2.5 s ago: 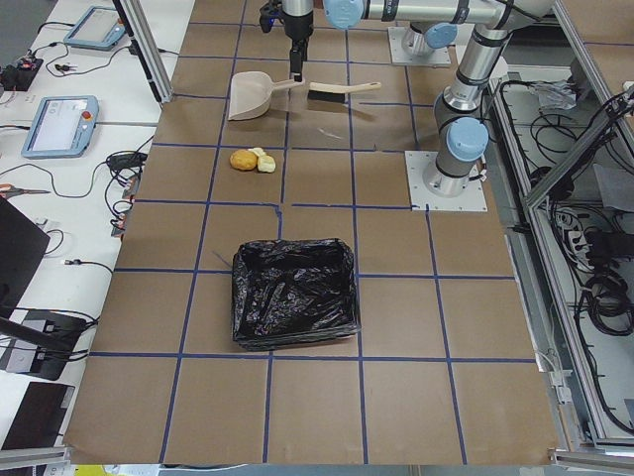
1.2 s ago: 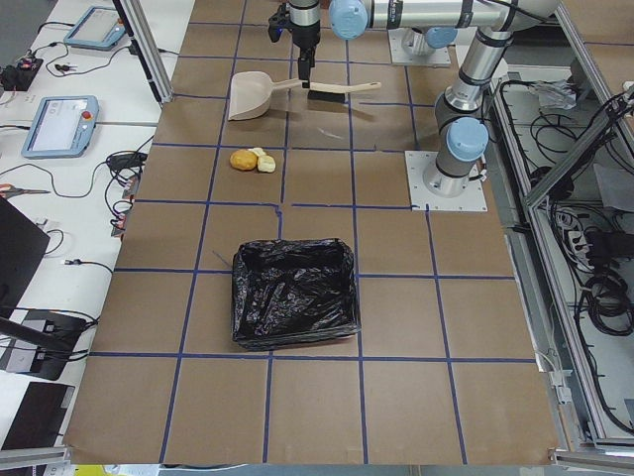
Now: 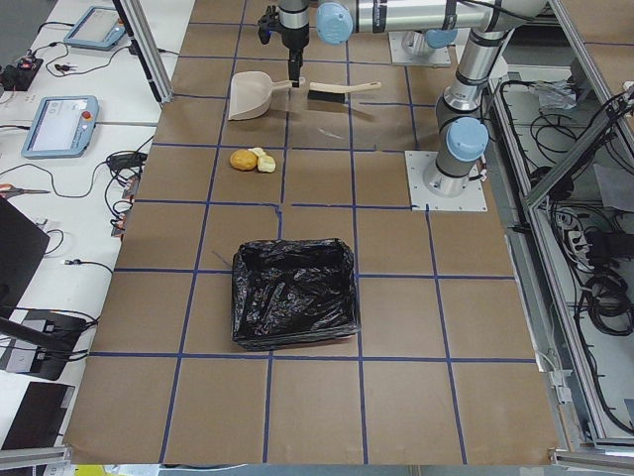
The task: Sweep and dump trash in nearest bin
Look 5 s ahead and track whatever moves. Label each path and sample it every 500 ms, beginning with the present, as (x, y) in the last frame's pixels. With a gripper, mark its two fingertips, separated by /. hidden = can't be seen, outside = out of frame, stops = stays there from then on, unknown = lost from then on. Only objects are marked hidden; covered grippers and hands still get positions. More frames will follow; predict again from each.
robot's left gripper: (296, 88)/(299, 68) (282, 84)/(286, 64) (274, 87)/(279, 68) (278, 91)/(282, 74) (285, 94)/(289, 76) (294, 93)/(298, 76) (295, 89)/(300, 73) (297, 96)/(301, 81) (296, 96)/(300, 82) (296, 93)/(299, 84) (296, 90)/(298, 85)

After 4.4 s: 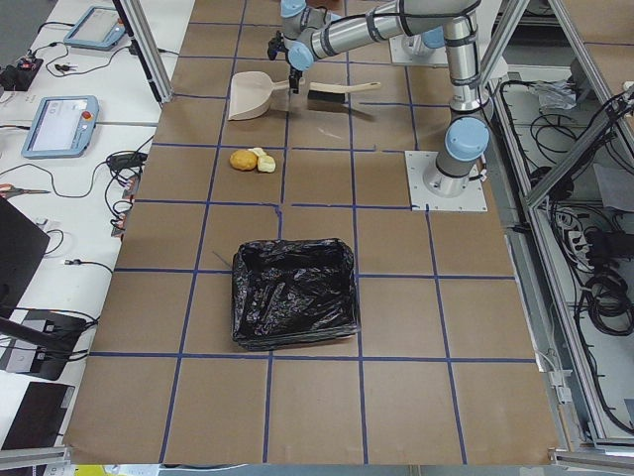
beige dustpan: (255, 94) (255, 88) (249, 86) (236, 91) (228, 105) (227, 131) (226, 158) (227, 177) (231, 184) (236, 192) (240, 197)
robot's left gripper: (296, 94)/(299, 83) (296, 91)/(298, 85) (293, 86)/(295, 80) (285, 85)/(286, 79) (273, 105)/(275, 99) (262, 142)/(266, 135) (263, 179)/(270, 172) (267, 196)/(275, 190) (266, 204)/(274, 197) (271, 216)/(280, 210) (276, 220)/(285, 213)
robot's right gripper: outside outside outside outside outside (319, 24)/(326, 10) (335, 46)/(341, 29) (343, 71)/(349, 53) (355, 83)/(362, 65) (365, 83)/(372, 66) (365, 87)/(374, 71)

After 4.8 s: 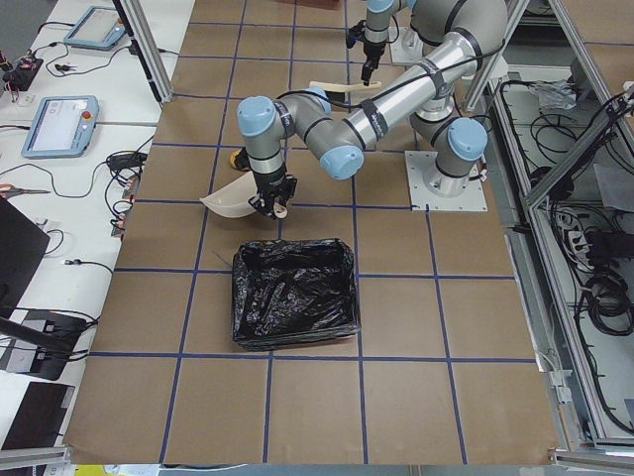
beige dustpan: (239, 196) (242, 198) (246, 199) (249, 200) stops
robot's left gripper: (274, 218)/(283, 212) (276, 220)/(285, 215) (271, 224)/(281, 219) (265, 229)/(275, 226) (261, 233)/(272, 230) stops
robot's right gripper: (366, 86)/(374, 70) (364, 87)/(373, 72) (364, 87)/(372, 72) (363, 87)/(372, 72) (363, 87)/(372, 72) (365, 88)/(374, 72) (365, 91)/(375, 76) (365, 92)/(375, 78) (365, 94)/(375, 80) (366, 94)/(375, 82) (368, 93)/(372, 87)

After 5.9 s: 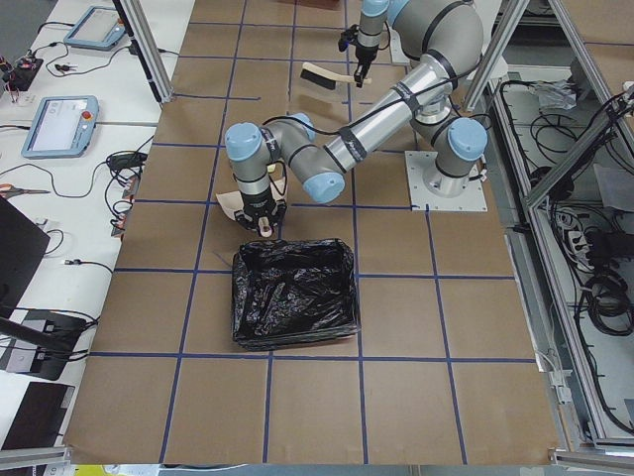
beige dustpan: (251, 204) (251, 204) (251, 204) (251, 201) (251, 197) (252, 193) stops
beige brush with black bristles: (328, 76) (315, 83) (303, 90) (295, 96) (288, 102) (281, 108) (279, 108) (275, 114) (271, 119) hidden hidden
robot's left gripper: (261, 235)/(272, 232) (261, 235)/(272, 232) (261, 235)/(272, 232) (262, 236)/(273, 233) (259, 233)/(270, 231) (254, 222)/(265, 220) (250, 221)/(261, 220) stops
robot's right gripper: (359, 88)/(361, 83) (350, 88)/(351, 84) (338, 95)/(338, 90) (326, 101)/(325, 96) (320, 107)/(320, 102) (319, 108)/(319, 103) (318, 109)/(318, 103) (314, 113)/(313, 108) (307, 120)/(307, 115) (300, 130)/(300, 124) (296, 139)/(296, 133)

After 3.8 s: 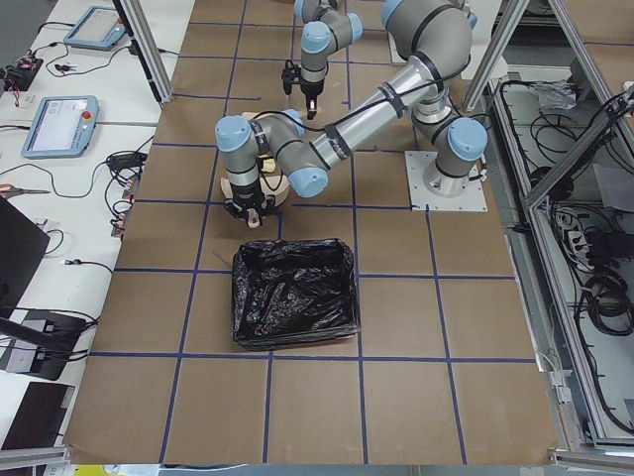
beige brush with black bristles: (271, 119) hidden hidden hidden hidden hidden hidden (271, 155) (274, 156) (278, 159) (281, 161)
pale yellow food chunk: (266, 164) (266, 164) (266, 164) (266, 164) (266, 164) (266, 164) (267, 165) (269, 167) (271, 170) (273, 173) (274, 177)
robot's right gripper: (310, 119)/(310, 113) (301, 126)/(301, 120) (297, 137)/(297, 131) (295, 141)/(295, 135) (296, 143)/(296, 137) (298, 148)/(298, 142) (298, 150)/(298, 144) (298, 158)/(298, 152) (299, 161)/(299, 155) (301, 164)/(301, 158) (305, 168)/(305, 162)

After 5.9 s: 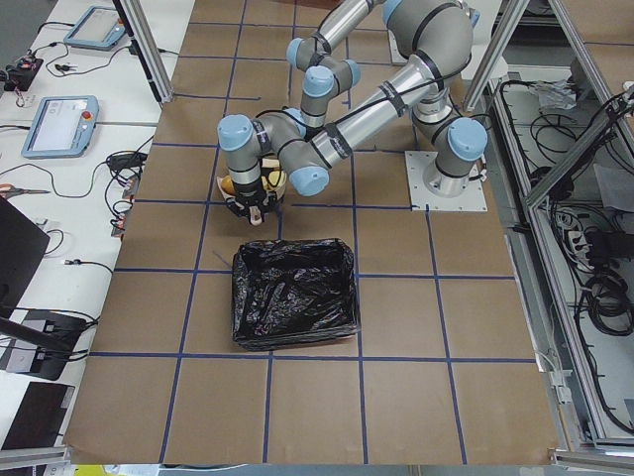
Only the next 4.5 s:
beige dustpan: (252, 189) (250, 187) (249, 184) (248, 181) (247, 178) (246, 175) (243, 176) (242, 190) (246, 209) (259, 235)
beige brush with black bristles: (277, 158) (274, 151) (272, 142) (270, 127) (268, 112) (273, 97) (290, 86) (296, 85) stops
orange-brown bread roll: (236, 184) (235, 183) (233, 180) (232, 177) (232, 175) (231, 172) (230, 173) (229, 185) (231, 205) (240, 234)
pale yellow food chunk: (274, 178) (273, 175) (272, 172) (272, 168) (271, 164) (270, 159) (270, 157) hidden hidden hidden
small yellow food scrap: (259, 178) hidden hidden hidden hidden hidden hidden hidden (255, 195) (266, 221)
robot's left gripper: (252, 223)/(263, 221) (252, 223)/(263, 221) (251, 219)/(261, 218) (250, 219)/(261, 218) (251, 216)/(261, 214) (253, 207)/(264, 204) (258, 209)/(269, 206) (266, 217)/(277, 213) (280, 242)/(292, 236) (311, 280)/(322, 272)
robot's right gripper: (304, 168)/(304, 162) (302, 164)/(301, 159) (300, 159)/(300, 154) (297, 142)/(297, 136) (299, 123)/(300, 117) (311, 99)/(311, 93) (327, 88)/(327, 82) (337, 83)/(338, 77) stops

